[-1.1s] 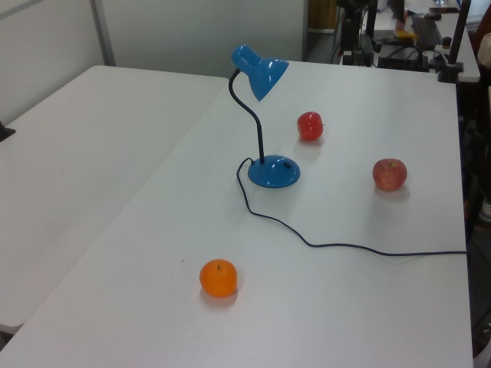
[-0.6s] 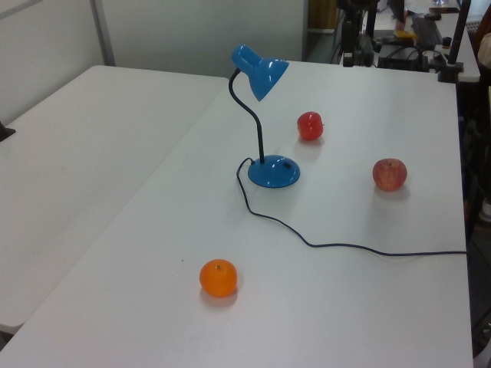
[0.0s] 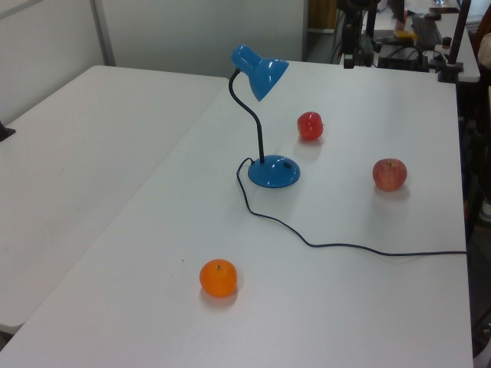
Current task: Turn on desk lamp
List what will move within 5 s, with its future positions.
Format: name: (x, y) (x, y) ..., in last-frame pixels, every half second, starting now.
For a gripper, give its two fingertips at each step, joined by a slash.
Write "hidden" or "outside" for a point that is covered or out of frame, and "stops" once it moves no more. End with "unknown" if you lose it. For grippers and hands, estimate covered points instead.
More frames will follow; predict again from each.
gripper: (354, 53)/(349, 67) (351, 65)/(351, 65) (346, 84)/(345, 85) (326, 125)/(326, 125) (303, 148)/(303, 148) (286, 156)/(286, 157) (284, 161)/(284, 161) (284, 163)/(283, 164) stops

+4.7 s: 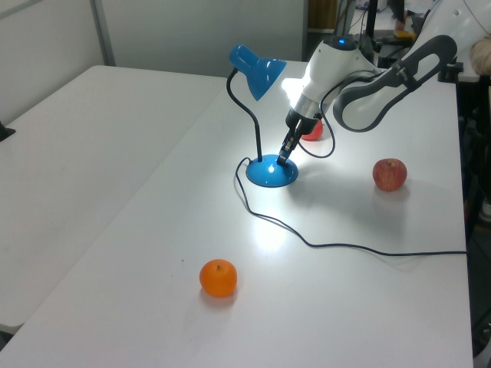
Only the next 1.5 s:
gripper: (280, 163)/(280, 163) (287, 163)/(287, 163) (324, 149)/(323, 150) (353, 93)/(352, 95)

